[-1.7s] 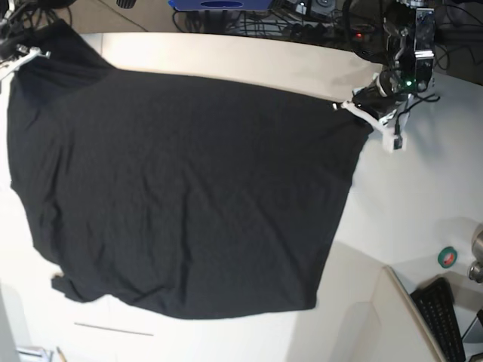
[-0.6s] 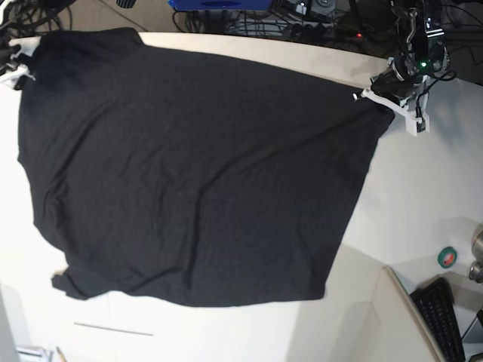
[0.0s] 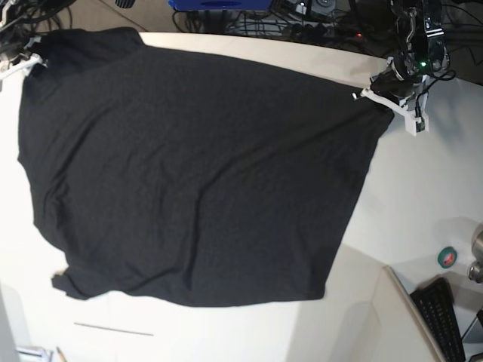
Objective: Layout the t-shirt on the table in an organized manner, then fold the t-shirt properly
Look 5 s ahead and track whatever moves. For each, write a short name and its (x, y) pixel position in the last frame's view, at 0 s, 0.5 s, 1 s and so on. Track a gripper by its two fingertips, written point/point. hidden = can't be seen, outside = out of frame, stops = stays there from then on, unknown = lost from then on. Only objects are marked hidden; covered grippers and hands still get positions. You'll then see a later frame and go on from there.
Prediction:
black t-shirt: (189, 167) (189, 167) (189, 167) (189, 167) (189, 166) (192, 162) (194, 157) (200, 151) (196, 161) (191, 176) (190, 184)
robot's left gripper: (378, 109)/(377, 109) (378, 109)/(377, 109) (379, 109)/(378, 109) (379, 109)/(378, 109) (379, 109)/(378, 109) (380, 108)/(380, 109) (379, 89)/(379, 89) (397, 81)/(396, 81) (393, 108)/(392, 108) (391, 140)/(390, 140) (395, 151)/(395, 151)
robot's right gripper: (36, 75)/(22, 68) (39, 78)/(20, 67) (40, 82)/(21, 72) (44, 80)/(26, 69) (36, 70)/(36, 70) (24, 63)/(24, 62) (21, 62)/(20, 62) (20, 55)/(20, 54) (17, 97)/(16, 96) (20, 148)/(19, 147) (30, 170)/(30, 170)

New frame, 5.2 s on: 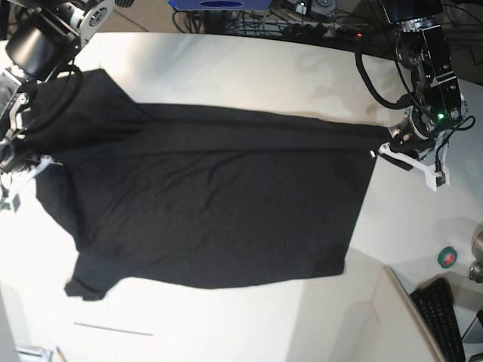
black t-shirt: (191, 186) (192, 187) (194, 188) (195, 188) (196, 188) (197, 189) stops
robot's left gripper: (397, 158)/(397, 158) (392, 163)/(391, 163) (396, 170)/(386, 175) (431, 133)/(402, 154) (421, 114)/(411, 119) (416, 116)/(415, 116) (415, 109)/(414, 109) (402, 110)/(402, 110) (409, 105)/(385, 112) (389, 126)/(370, 142) (377, 139)/(368, 147)
robot's right gripper: (35, 175)/(34, 175) (45, 184)/(45, 184) (59, 192)/(40, 187) (19, 136)/(2, 127) (37, 122)/(20, 114) (47, 116)/(37, 113) (32, 138)/(31, 138) (35, 197)/(34, 197) (37, 219)/(15, 209) (47, 123)/(28, 114) (41, 119)/(32, 103)

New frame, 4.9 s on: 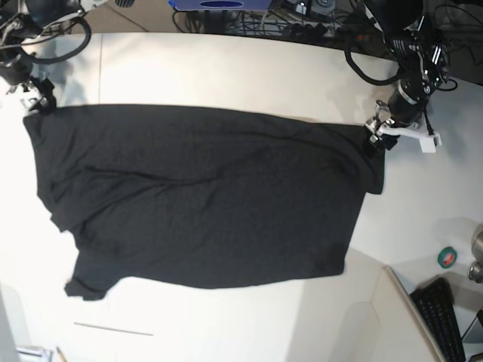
black t-shirt: (199, 192) (200, 192) (204, 173) (203, 175) (199, 225) (196, 281) (177, 319) (177, 261) (195, 184) (208, 158) (212, 151)
robot's left gripper: (382, 137)/(367, 152) (376, 136)/(375, 137) (394, 129)/(393, 130) (401, 144)/(400, 144) (399, 256)/(397, 257) (382, 346)/(380, 347) outside (384, 257)/(382, 258) (404, 152)/(403, 153) (415, 111)/(413, 111) (467, 110)/(436, 129)
robot's right gripper: (43, 115)/(32, 99) (46, 138)/(38, 124) (30, 113)/(29, 112) (12, 128)/(11, 127) (1, 255)/(0, 254) outside outside outside (23, 110)/(22, 109) (37, 84)/(35, 83) (20, 98)/(3, 88)

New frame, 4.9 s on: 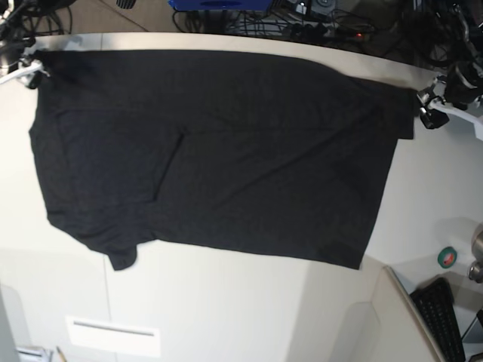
robot's left gripper: (452, 110)/(425, 125) outside/(469, 126) (469, 101)/(469, 101) (466, 100)/(466, 100) (439, 128)/(439, 128) (440, 131)/(440, 131) (442, 131)/(441, 131) (443, 130)/(443, 130) (445, 131)/(445, 131) (437, 137)/(437, 137) (423, 185)/(390, 190)
robot's right gripper: (29, 90)/(12, 79) (11, 176)/outside (40, 188)/(25, 177) (41, 180)/(40, 180) (43, 185)/(43, 185) (68, 151)/(67, 150) (60, 204)/(46, 195) (63, 194)/(52, 183) (64, 198)/(53, 187) (56, 197)/(55, 197) (40, 221)/(39, 221)

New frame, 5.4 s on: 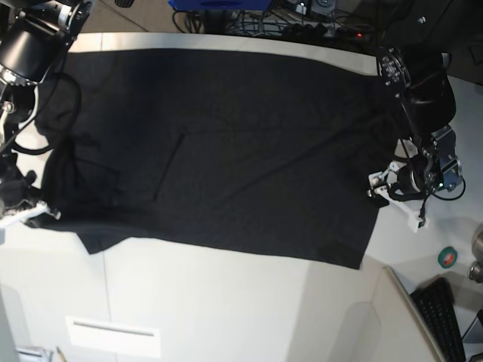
black t-shirt: (214, 149) (214, 148) (213, 138) (213, 130) (213, 130) (213, 130) (213, 130) (214, 131) (215, 133) (218, 142) (222, 162)
robot's left gripper: (395, 191)/(368, 198) (372, 192)/(371, 192) (394, 176)/(392, 176) (397, 140)/(396, 140) (423, 183)/(388, 181) (391, 212)/(360, 213) (394, 205)/(367, 206) (396, 202)/(370, 205) (387, 205)/(380, 206) (380, 250)/(379, 250) (375, 287)/(374, 287)
robot's right gripper: (34, 228)/(33, 228) (34, 227)/(34, 227) (35, 218)/(35, 218) (36, 218)/(36, 218) (38, 215)/(38, 215) (38, 216)/(38, 215) (38, 219)/(37, 219) (38, 219)/(37, 219) (38, 219)/(37, 219) (39, 233)/(38, 233) (34, 257)/(34, 256)

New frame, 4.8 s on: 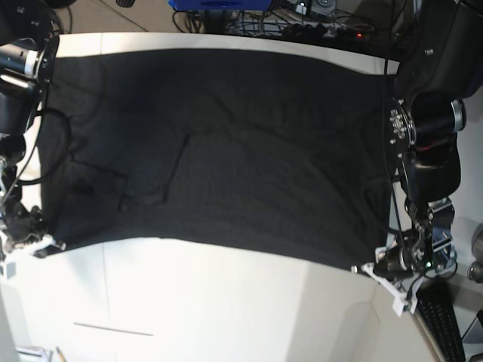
black t-shirt: (220, 155) (225, 173) (220, 158) (220, 149) (220, 139) (220, 130) (220, 128) (220, 125) (222, 122) (226, 113) (226, 113)
robot's left gripper: (374, 274)/(373, 274) (382, 297)/(381, 297) (376, 257)/(374, 257) (390, 215)/(388, 215) (409, 183)/(408, 183) (412, 185)/(410, 185) (415, 159)/(413, 158) (411, 135)/(409, 135) (410, 123)/(408, 123) (463, 137)/(428, 137) (468, 127)/(433, 131)
robot's right gripper: (41, 258)/(41, 257) (33, 258)/(33, 258) (38, 229)/(37, 229) (32, 200)/(32, 200) (32, 166)/(32, 166) (39, 143)/(38, 143) (42, 124)/(42, 124) (44, 117)/(44, 117) (45, 117)/(45, 117) (47, 120)/(31, 117) (58, 195)/(44, 189)

